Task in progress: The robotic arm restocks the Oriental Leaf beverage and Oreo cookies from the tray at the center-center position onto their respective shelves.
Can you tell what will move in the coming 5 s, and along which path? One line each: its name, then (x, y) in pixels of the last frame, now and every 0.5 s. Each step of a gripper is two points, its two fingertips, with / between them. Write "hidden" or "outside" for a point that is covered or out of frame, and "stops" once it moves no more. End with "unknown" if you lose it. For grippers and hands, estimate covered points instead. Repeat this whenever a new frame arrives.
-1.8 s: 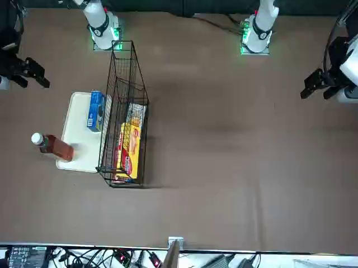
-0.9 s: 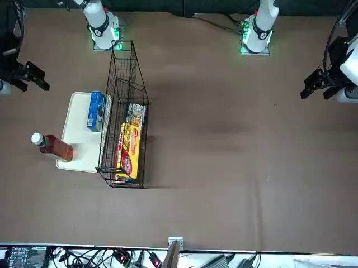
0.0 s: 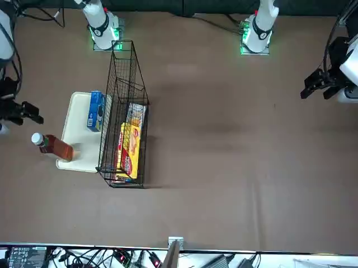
left gripper: (42, 122)/(22, 123) (42, 130)/(21, 131) (41, 138)/(21, 140) (43, 139)/(24, 141) (46, 141)/(27, 142) (48, 142)/(30, 143) (48, 142)/(34, 143) (48, 142)/(38, 144) (49, 142)/(43, 144) stops

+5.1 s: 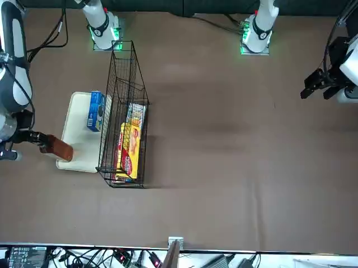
amber tea bottle with white cap: (54, 147) (54, 147) (54, 147) (54, 147) (54, 146) (52, 142) (59, 131) (63, 114) (67, 98) (76, 90) (84, 90)
left gripper: (49, 144)/(44, 146) (49, 143)/(45, 146) (49, 143)/(45, 146) (49, 143)/(45, 146) (49, 140)/(44, 142) (46, 135)/(41, 138) (49, 123)/(44, 126) (51, 104)/(45, 108) (53, 87)/(47, 91) (59, 80)/(54, 84) (65, 80)/(61, 84)

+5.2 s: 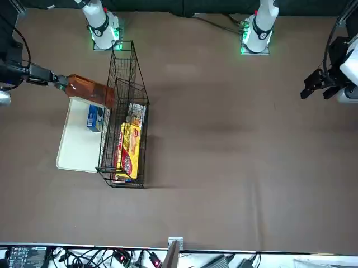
amber tea bottle with white cap: (87, 90) (98, 93) (104, 96) (110, 99) (115, 100) (119, 101) (121, 102) (122, 102) (123, 104) (122, 106) (120, 107)
left gripper: (67, 81)/(63, 85) (80, 83)/(76, 87) (88, 87)/(84, 90) (96, 90)/(92, 93) (101, 91)/(98, 94) (105, 92)/(103, 95) (107, 92)/(104, 96) (109, 94)/(105, 97) (110, 95)/(106, 98) (106, 95)/(103, 99) (96, 95)/(92, 97)

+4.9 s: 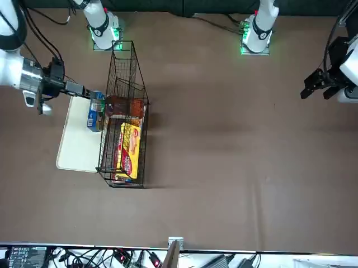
left gripper: (97, 95)/(94, 98) (88, 92)/(84, 94) (78, 94)/(71, 97) (78, 106)/(67, 108) (88, 110)/(77, 111) (99, 114)/(87, 114) (102, 114)/(91, 115) stops

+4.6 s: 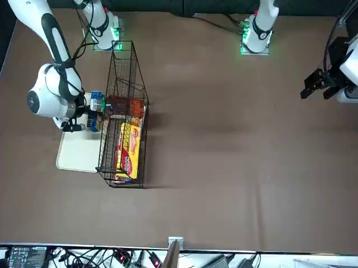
blue Oreo cookie box: (96, 111) (95, 112) (93, 113) (90, 112) (75, 104) (60, 95) (49, 86) (64, 77) (78, 67) (98, 76) (105, 82)
left gripper: (102, 114)/(93, 115) (101, 115)/(92, 115) (100, 115)/(91, 115) (97, 114)/(87, 114) (83, 105)/(72, 104) (69, 96)/(56, 93) (60, 88)/(45, 83) (75, 79)/(59, 75) (89, 70)/(74, 66) (109, 78)/(94, 74) (115, 84)/(100, 81)

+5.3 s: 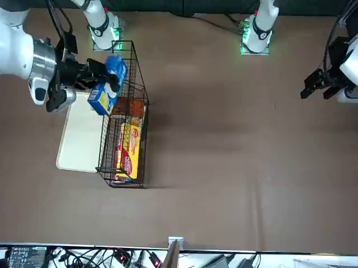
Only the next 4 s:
blue Oreo cookie box: (108, 85) (113, 91) (118, 97) (122, 102) stops
left gripper: (117, 88)/(100, 85) (110, 87)/(91, 87) (102, 86)/(82, 89) (93, 85)/(73, 91) (75, 86)/(52, 88) (57, 95)/(35, 96) (52, 97)/(30, 97) (49, 93)/(27, 93) (49, 90)/(27, 90)

